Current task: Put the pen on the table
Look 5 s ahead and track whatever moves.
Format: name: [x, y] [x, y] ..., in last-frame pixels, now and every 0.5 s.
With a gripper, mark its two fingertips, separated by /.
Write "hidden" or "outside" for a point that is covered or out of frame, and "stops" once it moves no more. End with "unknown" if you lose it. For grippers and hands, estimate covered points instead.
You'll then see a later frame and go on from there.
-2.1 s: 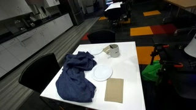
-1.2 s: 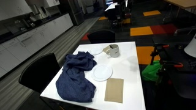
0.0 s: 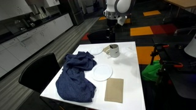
black pen: [114, 50] [114, 50] [114, 50] [114, 50] [114, 50] [114, 50] [114, 50] [113, 50] [113, 51] [113, 48] [111, 42]
gripper: [111, 35]/[108, 39] [113, 38]/[110, 42] [113, 38]/[110, 43] [113, 40]/[111, 44] [115, 43]/[114, 46] [115, 44]/[114, 47] [114, 46]/[112, 49] [113, 47]/[111, 50] [111, 49]/[111, 49] [110, 45]/[110, 46] [108, 39]/[107, 39]

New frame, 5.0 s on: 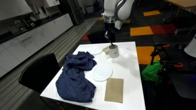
black pen: [111, 42] [107, 43] [103, 48] [104, 56] [108, 64] [109, 67] [111, 67] [115, 67] [118, 68] stops
gripper: [108, 39]/[107, 39] [102, 35]/[102, 35] [99, 42]/[98, 43] [100, 54]/[99, 55] [105, 60]/[104, 60] [107, 60]/[105, 61] [110, 61]/[109, 61] [114, 60]/[113, 61] [119, 62]/[117, 63] [119, 63]/[118, 63] [122, 64]/[114, 64]

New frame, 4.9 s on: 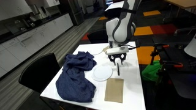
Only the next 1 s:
gripper: [121, 64]/[115, 64] [123, 61]/[112, 62] [125, 53]/[113, 54]

